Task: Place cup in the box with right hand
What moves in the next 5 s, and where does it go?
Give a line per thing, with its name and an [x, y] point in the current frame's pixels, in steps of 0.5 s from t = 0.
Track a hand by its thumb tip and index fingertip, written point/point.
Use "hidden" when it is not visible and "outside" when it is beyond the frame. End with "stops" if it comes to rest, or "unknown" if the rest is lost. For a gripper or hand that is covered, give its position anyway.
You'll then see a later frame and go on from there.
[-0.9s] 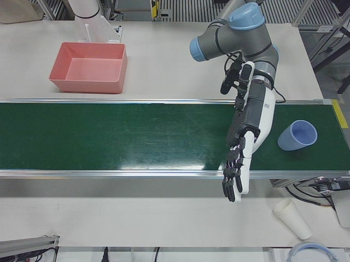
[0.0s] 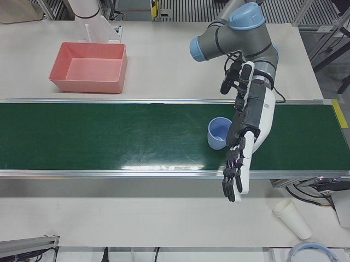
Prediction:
blue plastic cup: [220, 133] [181, 133] [140, 133] [99, 133] [61, 133] [22, 133] hidden hidden hidden hidden hidden

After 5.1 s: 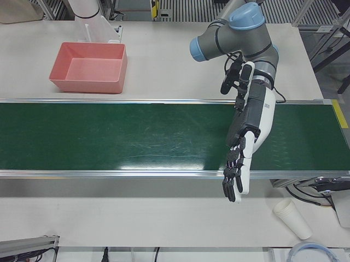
blue plastic cup: hidden hidden hidden [27, 30] [46, 44] [64, 58] [78, 65] [84, 62] [88, 61] stops
left robot hand: outside outside outside [33, 20]/[43, 34] [43, 19]/[53, 40] [53, 17]/[63, 45] [53, 20]/[59, 52] [34, 31]/[32, 62] [25, 37]/[18, 67] outside outside

